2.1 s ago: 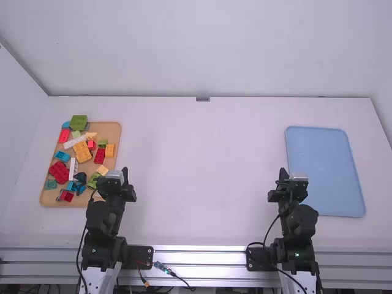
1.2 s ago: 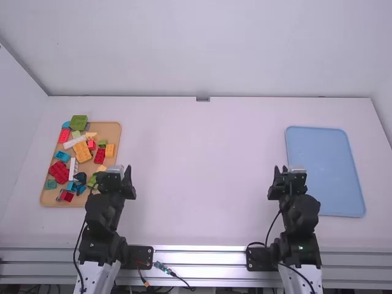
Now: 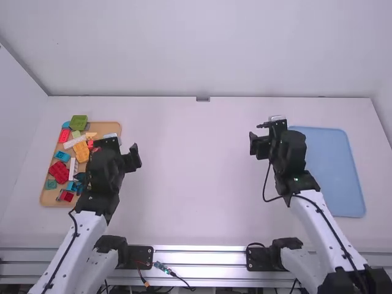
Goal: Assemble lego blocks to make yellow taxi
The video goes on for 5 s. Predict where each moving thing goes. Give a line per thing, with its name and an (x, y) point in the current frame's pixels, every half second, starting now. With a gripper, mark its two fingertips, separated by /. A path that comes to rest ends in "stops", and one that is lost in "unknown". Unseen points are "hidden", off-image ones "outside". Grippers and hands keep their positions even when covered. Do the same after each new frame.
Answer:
robot's left gripper: (112, 149)/(136, 146) (87, 142)/(113, 132) (69, 148)/(93, 137) (71, 156)/(94, 145) (76, 161)/(98, 151) (73, 163)/(95, 151) (70, 161)/(92, 149) (71, 161)/(93, 149) (74, 158)/(95, 147) (77, 162)/(97, 152) (78, 159)/(91, 152)
robot's right gripper: (251, 133)/(274, 129) (250, 126)/(276, 123) stops

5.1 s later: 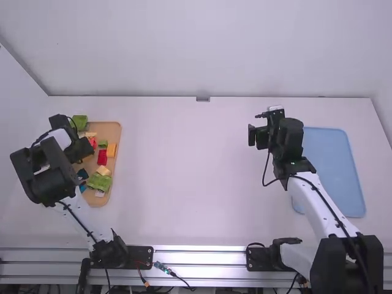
yellow wheeled car base: (83, 151) (84, 153) (129, 123) (199, 166) (203, 186) stops
robot's left gripper: (79, 158)/(90, 152) (79, 159)/(88, 154) (119, 133)/(131, 134) (195, 169)/(198, 181) (198, 179)/(199, 191) (198, 174)/(199, 197) (177, 140)/(188, 163) (92, 151)/(117, 140) (88, 169)/(105, 150) (93, 176)/(110, 158) (98, 168)/(114, 151)
robot's right gripper: (249, 125)/(276, 120) (249, 125)/(276, 120) (252, 128)/(279, 126) (265, 132)/(293, 131) (267, 133)/(294, 132) (264, 133)/(290, 131) (264, 133)/(290, 131) (257, 132)/(283, 128) (250, 132)/(276, 126) (244, 133)/(270, 125) (245, 133)/(270, 125)

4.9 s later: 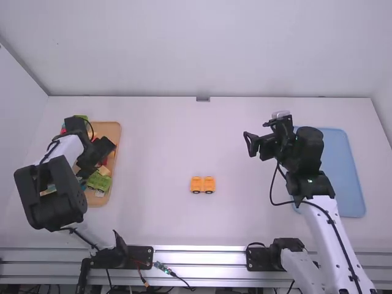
robot's left gripper: (97, 168)/(113, 150) (98, 173)/(114, 155) (97, 171)/(113, 153) (104, 168)/(120, 150) (104, 171)/(119, 155) (98, 170)/(111, 155) (100, 173)/(111, 160) (99, 173)/(110, 159) (99, 173)/(108, 162) (102, 172)/(107, 165) (101, 170)/(105, 165)

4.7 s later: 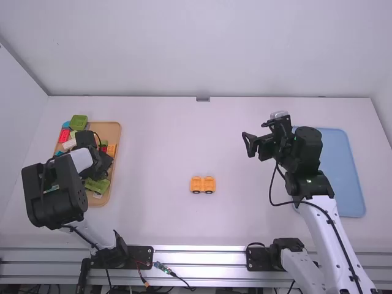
pale yellow square brick: (106, 168) (102, 160) (123, 154) (168, 167) (173, 177) (175, 183) stops
robot's left gripper: (103, 172)/(106, 167) (98, 161)/(102, 156) (118, 155)/(123, 151) (166, 170)/(170, 175) (175, 175)/(175, 181) (177, 182)/(176, 188) (177, 182)/(177, 187) (176, 173)/(176, 196) (174, 175)/(174, 198) (177, 165)/(176, 188) (175, 167)/(176, 192)
robot's right gripper: (243, 134)/(268, 126) (243, 134)/(268, 126) (243, 134)/(268, 126) (244, 135)/(269, 127) (246, 135)/(271, 127) (246, 136)/(271, 129) (246, 137)/(271, 129) (246, 137)/(271, 129) (246, 137)/(271, 129) (234, 154)/(252, 132) (221, 184)/(228, 160)

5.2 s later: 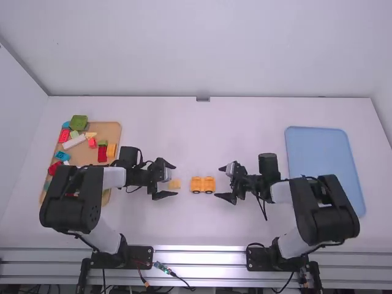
pale yellow square brick: (175, 184) (175, 184) (175, 184) (175, 183) (177, 181) (186, 182) (193, 180) (195, 181) stops
robot's left gripper: (176, 168)/(177, 192) (176, 169)/(177, 193) (177, 172)/(178, 194) (177, 181)/(178, 186) (178, 179)/(179, 184) (190, 179)/(191, 185) (195, 176)/(195, 182) (198, 177)/(198, 183) (199, 180)/(199, 186) stops
robot's right gripper: (215, 193)/(219, 170) (207, 197)/(208, 172) (205, 193)/(207, 170) (205, 195)/(207, 172) (203, 194)/(204, 171) (201, 193)/(203, 170) (201, 195)/(205, 172) (200, 190)/(202, 176) (201, 193)/(201, 179) stops

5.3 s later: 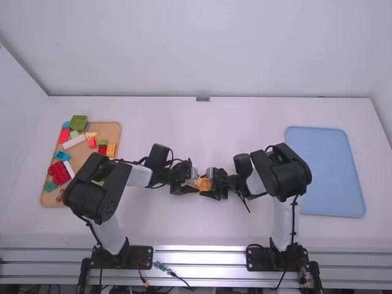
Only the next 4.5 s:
robot's left gripper: (198, 177)/(198, 190) (196, 173)/(197, 189) (196, 174)/(197, 188) (197, 174)/(198, 190) (198, 179)/(198, 189) (198, 182)/(198, 186) (197, 180)/(197, 184) (197, 176)/(197, 181) (196, 179)/(196, 183) (196, 180)/(196, 184)

